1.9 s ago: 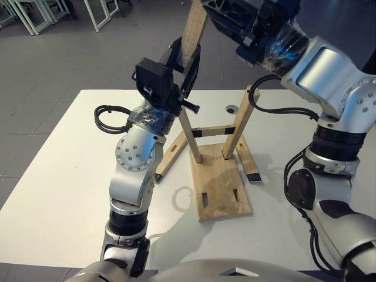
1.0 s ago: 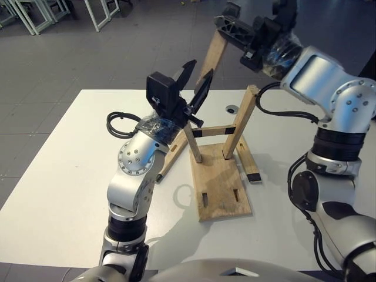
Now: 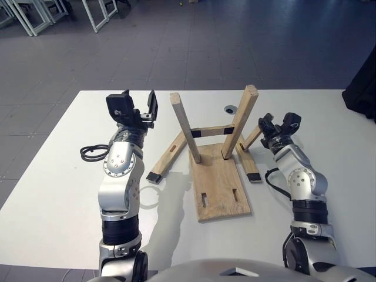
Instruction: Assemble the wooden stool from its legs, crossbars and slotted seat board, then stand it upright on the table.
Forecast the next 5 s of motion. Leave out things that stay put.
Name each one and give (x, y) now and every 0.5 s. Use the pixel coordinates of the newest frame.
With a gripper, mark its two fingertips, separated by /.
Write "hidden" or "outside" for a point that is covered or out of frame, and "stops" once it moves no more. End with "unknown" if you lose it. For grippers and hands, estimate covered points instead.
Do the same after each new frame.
wooden leg: (245, 154) (244, 151) (244, 150) (244, 150) (257, 150) (264, 150) (266, 155) (267, 154) (267, 152) (269, 155) (271, 157)
wooden crossbar with black taped ends: (256, 133) (255, 129) (255, 127) (254, 127) (266, 128) (272, 131) (273, 140) (272, 139) (270, 134) (272, 135) (274, 137)
left gripper: (128, 90)/(153, 90) (130, 90)/(156, 90) (132, 91)/(157, 91) (134, 93)/(158, 93) (133, 93)/(158, 93) (134, 94)/(158, 94) (134, 96)/(157, 96) stops
right gripper: (260, 119)/(269, 113) (258, 116)/(267, 111) (258, 114)/(267, 109) (258, 114)/(267, 109) (267, 115)/(274, 110) (272, 118)/(279, 113) (271, 130)/(278, 126) (269, 133)/(277, 127) (268, 126)/(276, 120) (271, 125)/(283, 119) (274, 123)/(290, 118)

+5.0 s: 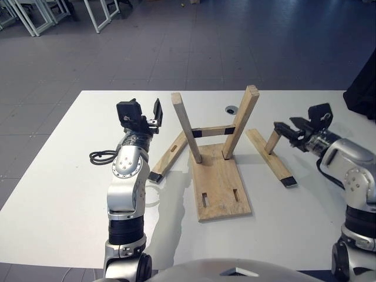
slotted wooden seat board: (219, 181) (219, 181) (219, 181) (219, 181) (219, 181) (219, 181) (219, 181) (219, 181) (216, 175) (213, 168) (211, 163)
wooden leg: (186, 128) (186, 128) (186, 128) (186, 128) (186, 128) (186, 128) (186, 128) (186, 128) (183, 123) (180, 118) (179, 114)
wooden leg: (240, 122) (240, 122) (240, 122) (240, 122) (240, 122) (240, 122) (240, 122) (240, 122) (235, 117) (230, 112) (227, 109)
wooden leg: (271, 157) (271, 157) (271, 157) (271, 157) (273, 133) (257, 45) (176, 66) (163, 90) (167, 114) (172, 139) (177, 160)
wooden crossbar with black taped ends: (274, 137) (274, 136) (274, 136) (273, 136) (284, 111) (308, 16) (235, 31) (219, 47) (216, 86) (214, 125) (213, 158)
wooden crossbar with black taped ends: (213, 131) (213, 131) (213, 131) (213, 131) (213, 131) (213, 131) (213, 131) (213, 131) (209, 126) (205, 121) (203, 116)
left gripper: (135, 99)/(158, 98) (135, 99)/(158, 98) (135, 99)/(158, 99) (133, 102)/(157, 101) (135, 93)/(155, 92) (155, 67)/(161, 68) (184, 85)/(189, 93) (195, 98)/(184, 98) (193, 119)/(188, 124) (192, 140)/(191, 151) (192, 158)/(194, 173)
right gripper: (274, 123)/(290, 118) (279, 123)/(297, 119) (285, 123)/(304, 120) (272, 166)/(289, 161) (273, 150)/(287, 145) (265, 88)/(281, 82) (207, 118)/(221, 105) (194, 136)/(207, 120) (207, 159)/(220, 144) (220, 183)/(232, 167) (230, 198)/(243, 184)

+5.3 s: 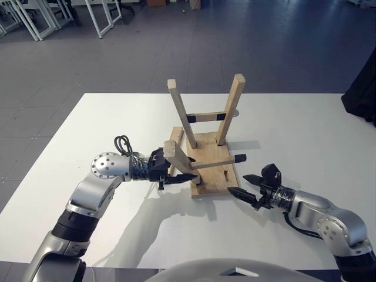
wooden leg: (171, 154) (170, 153) (170, 153) (170, 153) (161, 145) (162, 117) (197, 80) (219, 58) (249, 80) (283, 132) (265, 152)
left gripper: (196, 160)/(197, 176) (191, 160)/(193, 179) (159, 123)/(171, 143) (158, 152)/(171, 161) (149, 161)/(163, 162) (145, 138)/(159, 138) (170, 113)/(179, 115) (184, 94)/(191, 97) (177, 97)/(182, 100) (168, 123)/(173, 130) (171, 134)/(175, 143)
right gripper: (227, 189)/(243, 176) (228, 190)/(244, 179) (233, 192)/(249, 182) (233, 185)/(252, 176) (245, 162)/(264, 156) (250, 114)/(265, 114) (221, 69)/(228, 73) (207, 39)/(207, 46) (238, 67)/(238, 69) (266, 138)/(267, 127) (247, 161)/(248, 146)

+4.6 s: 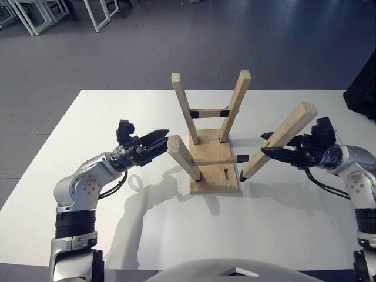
slotted wooden seat board: (213, 161) (213, 161) (211, 162) (213, 162) (213, 160) (212, 155) (216, 142) (217, 137) stops
wooden leg: (186, 109) (186, 109) (186, 109) (186, 110) (184, 109) (186, 104) (202, 91) (209, 86) (209, 86) (209, 85) (212, 84)
wooden leg: (235, 107) (235, 107) (236, 109) (234, 107) (233, 106) (233, 103) (245, 96) (250, 93) (250, 93) (250, 93) (253, 92)
wooden leg: (184, 159) (184, 159) (180, 157) (186, 159) (188, 158) (185, 149) (189, 125) (190, 115) stops
wooden leg: (278, 141) (261, 155) (263, 160) (268, 155) (265, 152) (255, 150) (251, 136) (248, 129) (245, 129) (242, 128) (242, 126)
wooden crossbar with black taped ends: (219, 161) (219, 161) (216, 161) (221, 160) (222, 158) (218, 152) (219, 133) (218, 125) stops
wooden crossbar with black taped ends: (210, 113) (210, 113) (210, 115) (210, 114) (208, 113) (210, 109) (223, 97) (229, 93) (228, 93) (229, 93) (232, 92)
left gripper: (169, 130)/(173, 139) (171, 135)/(176, 145) (169, 136)/(173, 147) (172, 137)/(177, 148) (174, 138)/(180, 149) (179, 137)/(186, 148) (206, 129)/(220, 139) (221, 92)/(242, 106) (222, 86)/(244, 106) (222, 106)/(240, 129) outside
right gripper: (261, 149)/(261, 136) (244, 164)/(245, 149) (247, 170)/(247, 153) (252, 166)/(251, 150) (250, 164)/(249, 148) (240, 162)/(238, 147) (236, 145)/(240, 130) (233, 137)/(240, 124) (232, 137)/(237, 124) (230, 137)/(235, 124) (230, 136)/(235, 123)

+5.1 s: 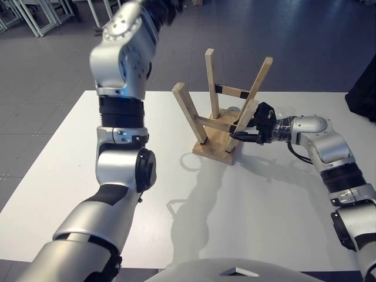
slotted wooden seat board: (218, 136) (213, 143) (209, 148) (209, 147) (208, 147) (207, 147) (202, 150) (198, 153) (198, 153) (198, 153) (204, 157)
wooden leg: (212, 84) (201, 91) (192, 96) (188, 96) (188, 96) (190, 95) (197, 95) (200, 96) (200, 96) (200, 96) (215, 102)
wooden leg: (253, 92) (245, 96) (237, 99) (234, 97) (234, 97) (236, 98) (237, 108) (237, 115) (237, 115) (237, 115) (243, 127)
wooden leg: (190, 113) (185, 125) (181, 135) (178, 135) (178, 134) (176, 131) (163, 125) (154, 120) (154, 120) (154, 120) (163, 117)
wooden leg: (242, 126) (242, 135) (242, 142) (241, 139) (240, 139) (237, 139) (209, 146) (190, 150) (190, 150) (190, 150) (182, 152)
wooden crossbar with black taped ends: (216, 125) (213, 135) (211, 143) (209, 142) (208, 142) (206, 140) (186, 139) (172, 138) (172, 138) (172, 138) (173, 135)
wooden crossbar with black taped ends: (232, 92) (222, 98) (214, 103) (210, 102) (210, 102) (213, 101) (215, 107) (216, 110) (216, 110) (216, 110) (225, 118)
left gripper: outside outside (98, 56)/(120, 49) (140, 121)/(156, 119) (148, 154)/(165, 154) (150, 146)/(166, 145) (128, 143)/(145, 141) (128, 105)/(149, 113) (162, 94)/(184, 114) (187, 125)/(206, 142) (182, 134)/(196, 148)
right gripper: (230, 135)/(234, 122) (229, 145)/(233, 131) (230, 154)/(232, 138) (243, 129)/(248, 110) (268, 19)/(289, 17) (236, 72)/(251, 72) (230, 95)/(245, 88) (239, 122)/(254, 115) (282, 134)/(298, 132) (278, 124)/(294, 121) (273, 143)/(282, 134)

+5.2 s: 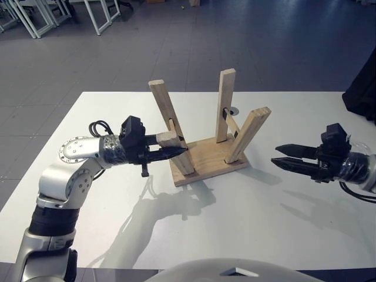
slotted wooden seat board: (209, 160) (207, 158) (208, 156) (205, 192) (219, 188) (219, 188) (219, 188) (218, 184) (216, 177) (215, 164) (216, 151)
wooden leg: (225, 106) (227, 105) (233, 105) (240, 137) (226, 157) (226, 157) (226, 157) (228, 158) (232, 158) (234, 159) hidden
wooden leg: (247, 136) (244, 135) (244, 140) (250, 167) (234, 133) (234, 133) (234, 133) (237, 130) (241, 126) (246, 120) (248, 115)
wooden leg: (168, 115) (171, 110) (176, 107) (179, 132) hidden hidden hidden hidden hidden (186, 159) hidden
wooden leg: (177, 153) (172, 146) (173, 145) (159, 162) (170, 147) (170, 147) (170, 147) (172, 141) (176, 130) (177, 119) (176, 113)
wooden crossbar with black taped ends: (173, 132) (173, 125) (177, 123) (173, 149) hidden hidden hidden hidden hidden hidden hidden
wooden crossbar with black taped ends: (231, 123) (231, 122) (234, 123) (240, 152) (229, 149) (229, 149) (229, 149) (231, 147) (236, 145) (239, 144) hidden
left gripper: (178, 136)/(188, 149) (179, 130)/(180, 142) (182, 130)/(182, 142) (170, 142)/(167, 152) (164, 131)/(170, 138) (164, 156)/(168, 168) (164, 180)/(166, 199) (166, 184)/(168, 202) (169, 173)/(173, 187) (169, 156)/(173, 166) (164, 141)/(169, 149)
right gripper: (271, 160)/(275, 148) (270, 135)/(273, 122) (244, 133)/(249, 119) (254, 152)/(258, 141) (250, 125)/(251, 120) (254, 149)/(258, 138) (258, 173)/(265, 156) (256, 182)/(263, 164) (251, 180)/(257, 166) (252, 168)/(257, 159) (259, 152)/(263, 146)

